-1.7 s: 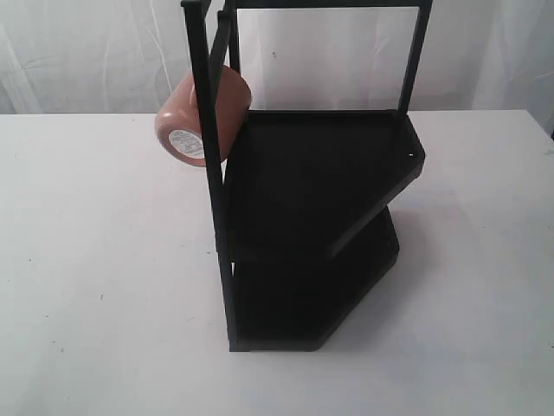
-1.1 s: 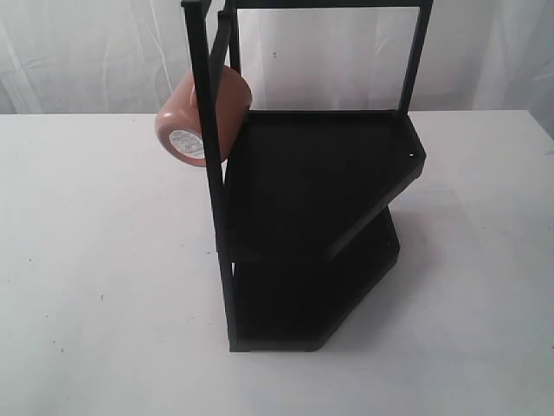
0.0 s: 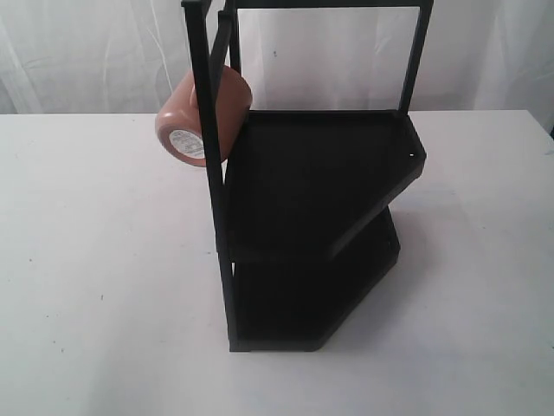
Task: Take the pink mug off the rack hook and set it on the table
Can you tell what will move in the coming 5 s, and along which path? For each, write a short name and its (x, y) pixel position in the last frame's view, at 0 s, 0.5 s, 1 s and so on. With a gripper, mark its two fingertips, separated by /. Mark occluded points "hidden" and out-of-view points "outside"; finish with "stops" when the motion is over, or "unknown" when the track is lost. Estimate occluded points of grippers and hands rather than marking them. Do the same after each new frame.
pink mug: (203, 116) (203, 116) (203, 116) (204, 116) (205, 116) (207, 117) (207, 117) (207, 117) (196, 107) (161, 97) (126, 88)
robot's left gripper: outside (69, 155)/(72, 156) (138, 94)/(141, 96) (155, 16)/(171, 30) (186, 46)/(215, 60) (172, 72)/(205, 78) (192, 73)/(225, 81) (202, 81)/(235, 87) (209, 86)/(218, 88) (208, 86)/(216, 89) (162, 77)/(171, 81)

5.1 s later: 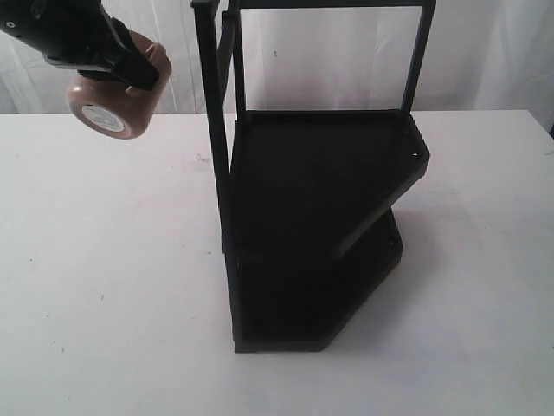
pink mug: (119, 86) (86, 77) (52, 68) (92, 87) (130, 134) (153, 181) (157, 195) (161, 207) (161, 211) stops
robot's left gripper: (153, 77)/(162, 82) (118, 84)/(130, 87) (84, 70)/(98, 74) (115, 82)/(127, 84) (156, 139)/(166, 143) (190, 195)/(198, 202) (186, 211)/(193, 218) (187, 214)/(194, 219) (191, 214)/(199, 220) (195, 221)/(213, 236) (85, 147)/(89, 150)

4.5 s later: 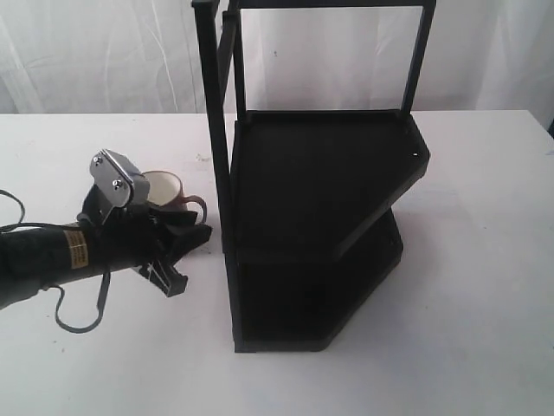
robot's left gripper: (195, 221)/(213, 236) (85, 147)/(89, 150) outside outside outside outside outside outside outside stops

